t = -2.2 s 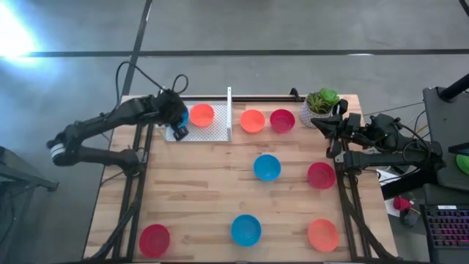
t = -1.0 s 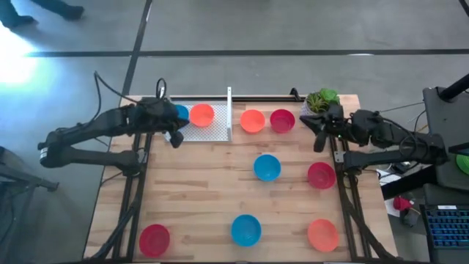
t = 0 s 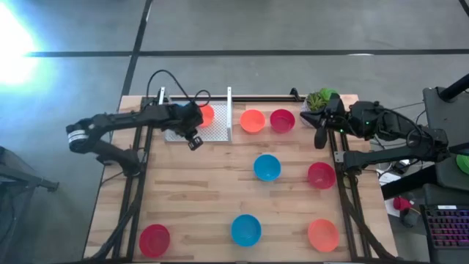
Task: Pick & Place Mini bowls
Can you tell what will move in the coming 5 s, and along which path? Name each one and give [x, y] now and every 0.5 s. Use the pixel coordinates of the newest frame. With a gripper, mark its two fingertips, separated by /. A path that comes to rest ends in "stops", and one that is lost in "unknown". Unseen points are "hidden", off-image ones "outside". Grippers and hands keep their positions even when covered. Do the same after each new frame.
robot's left gripper: [196, 134]/[196, 134] [197, 131]/[197, 131] [197, 129]/[197, 129] [201, 122]/[201, 122] [193, 124]/[193, 124] [177, 132]/[177, 132] [176, 129]/[176, 129] [181, 122]/[181, 122] [175, 125]/[175, 125] [180, 120]/[180, 120] [192, 114]/[192, 114]

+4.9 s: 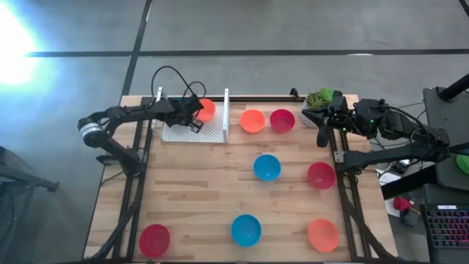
robot's left gripper: [188, 117]/[188, 117] [185, 109]/[185, 109] [185, 111]/[185, 111] [189, 110]/[189, 110] [190, 108]/[190, 108] [187, 111]/[187, 111] [191, 109]/[191, 109] [189, 102]/[189, 102] [186, 113]/[186, 113] [191, 127]/[191, 127] [192, 128]/[192, 128]
robot's right gripper: [301, 112]/[301, 112] [301, 112]/[301, 112] [301, 112]/[301, 112] [301, 112]/[301, 112] [301, 112]/[301, 112] [301, 112]/[301, 112] [301, 112]/[301, 112] [301, 112]/[301, 112] [301, 112]/[301, 112] [290, 118]/[290, 118] [284, 122]/[287, 120]

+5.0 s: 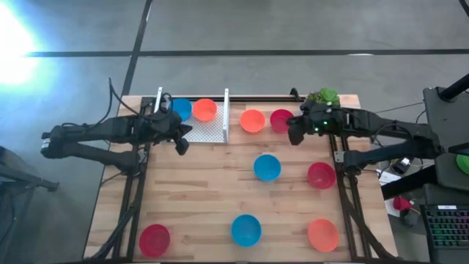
dark red mini bowl: [282, 121] [282, 121] [282, 121] [283, 121] [286, 122] [284, 124] [266, 132] hidden hidden hidden hidden
robot's right gripper: [284, 122]/[287, 120] [276, 130]/[281, 127] [275, 131]/[280, 129] [274, 134]/[279, 130] [278, 132]/[278, 132] [276, 133]/[276, 133] [256, 150]/[256, 150] [235, 163]/[235, 163] [230, 170]/[230, 170] stops

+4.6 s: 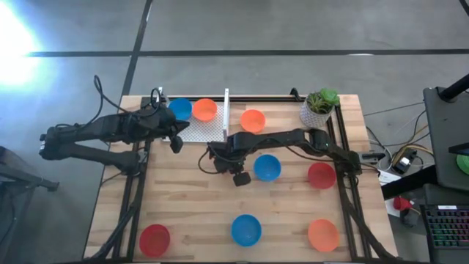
dark red mini bowl: hidden hidden hidden [227, 161] [227, 161] [227, 161] [227, 161] [227, 161] [224, 158] [211, 143] [197, 129]
robot's left gripper: [189, 124]/[189, 124] [189, 124]/[189, 124] [187, 125]/[187, 125] [190, 129]/[190, 129] [197, 132]/[199, 137] [211, 141]/[213, 145] [216, 147]/[218, 151] [218, 149]/[220, 153] [217, 153]/[219, 155] [209, 149]/[209, 149] [187, 122]/[187, 122]
robot's right gripper: [231, 172]/[231, 172] [231, 175]/[230, 172] [233, 173]/[231, 169] [236, 152]/[235, 148] [249, 138]/[248, 134] [262, 136]/[262, 132] [266, 134]/[266, 130] stops

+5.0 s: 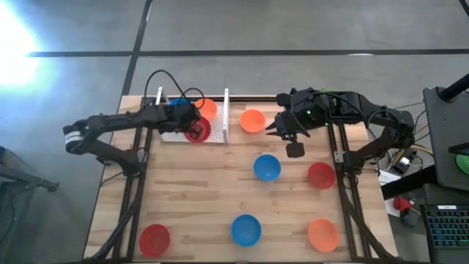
robot's left gripper: [187, 122]/[187, 122] [184, 122]/[184, 122] [185, 123]/[185, 123] [185, 122]/[186, 123] [184, 122]/[187, 124] [189, 117]/[189, 117] [193, 125]/[193, 125] stops
robot's right gripper: [266, 134]/[266, 131] [266, 134]/[266, 131] [266, 134]/[266, 131] [266, 134]/[266, 131] [266, 134]/[266, 131] [266, 132]/[266, 130] [269, 116]/[270, 115] [271, 111]/[272, 110] [263, 114]/[268, 112] [261, 119]/[265, 117] [260, 122]/[263, 121]

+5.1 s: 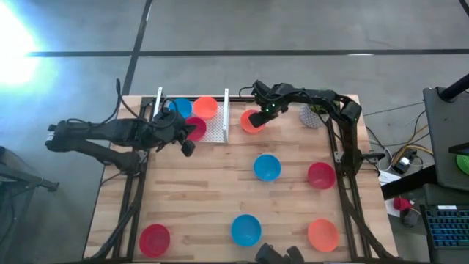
orange mini bowl: [253, 121] [251, 126] [245, 139] [232, 158] [227, 164] [226, 167] stops
robot's left gripper: [196, 126]/[196, 126] [196, 126]/[196, 126] [196, 126]/[196, 126] [198, 125]/[198, 125] [197, 125]/[197, 125] [196, 124]/[196, 124] [196, 124]/[196, 124] [195, 127]/[195, 127] [206, 144]/[206, 144] [216, 158]/[216, 158] [218, 158]/[219, 163]
robot's right gripper: [261, 122]/[263, 121] [262, 112]/[262, 112] [249, 134]/[249, 134] [233, 146]/[233, 146] [229, 154]/[229, 154] [230, 156]/[230, 156] [229, 159]/[230, 156] [233, 150]/[234, 145] [242, 136]/[243, 131] [249, 141]/[248, 137] [250, 141]/[249, 137]

